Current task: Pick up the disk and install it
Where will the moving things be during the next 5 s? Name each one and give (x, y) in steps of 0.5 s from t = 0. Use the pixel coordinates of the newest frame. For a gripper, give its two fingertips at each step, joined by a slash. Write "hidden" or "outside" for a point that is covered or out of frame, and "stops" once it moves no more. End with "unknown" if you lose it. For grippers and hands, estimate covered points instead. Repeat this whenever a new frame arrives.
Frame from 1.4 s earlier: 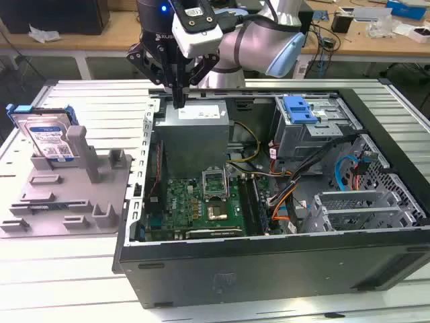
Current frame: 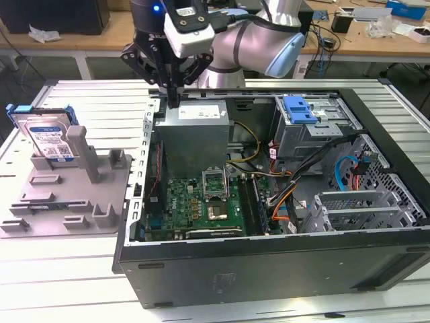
gripper: (179, 113)/(178, 113) (164, 111)/(164, 111) (153, 110)/(153, 110) (140, 108)/(140, 108) (128, 106)/(127, 106) (114, 104)/(114, 104) (102, 102)/(102, 102) (86, 100)/(86, 100) (67, 97)/(67, 97) (57, 96)/(57, 96) (44, 94)/(43, 94)

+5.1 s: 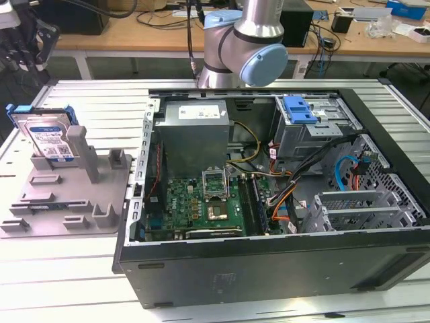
gripper: (42, 93)/(42, 93) (41, 93)/(41, 93) (41, 93)/(40, 93) (40, 93)/(40, 93) (40, 93)/(39, 93) (39, 93)/(39, 93) (38, 93)/(38, 93) (37, 93)/(37, 94) (37, 94)/(36, 94) (36, 93)/(35, 94) (42, 92)/(28, 95)

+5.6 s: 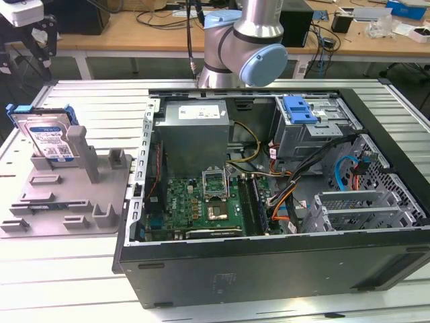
gripper: (46, 90)/(21, 96) (45, 90)/(21, 97) (44, 90)/(21, 97) (44, 89)/(21, 98) (43, 90)/(21, 99) (42, 90)/(22, 101) (41, 90)/(22, 101) (40, 90)/(23, 102) (38, 90)/(24, 103) stops

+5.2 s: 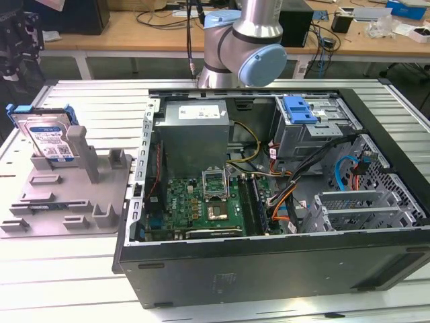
gripper: (36, 90)/(23, 103) (34, 90)/(22, 103) (33, 91)/(23, 104) (32, 93)/(24, 106) (28, 96)/(20, 109) (25, 98)/(18, 111) (24, 100)/(17, 114) (24, 103)/(17, 117) stops

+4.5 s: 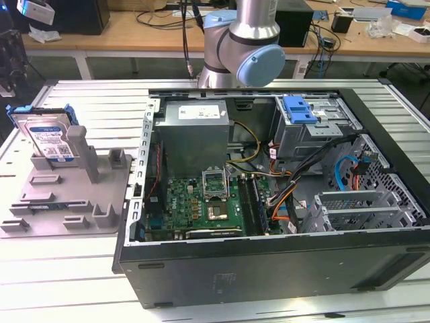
gripper: (24, 105)/(18, 118) (25, 106)/(19, 119) (25, 107)/(19, 120) (26, 109)/(21, 123) (27, 112)/(22, 125) (27, 113)/(21, 126) (27, 113)/(21, 127) (27, 114)/(21, 127) (27, 116)/(21, 129) stops

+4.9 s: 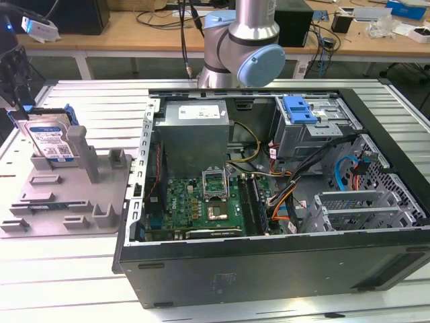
gripper: (28, 117)/(22, 131) (29, 119)/(23, 132) (29, 119)/(24, 133) (30, 121)/(24, 134) (31, 122)/(25, 135) (31, 123)/(26, 136) stops

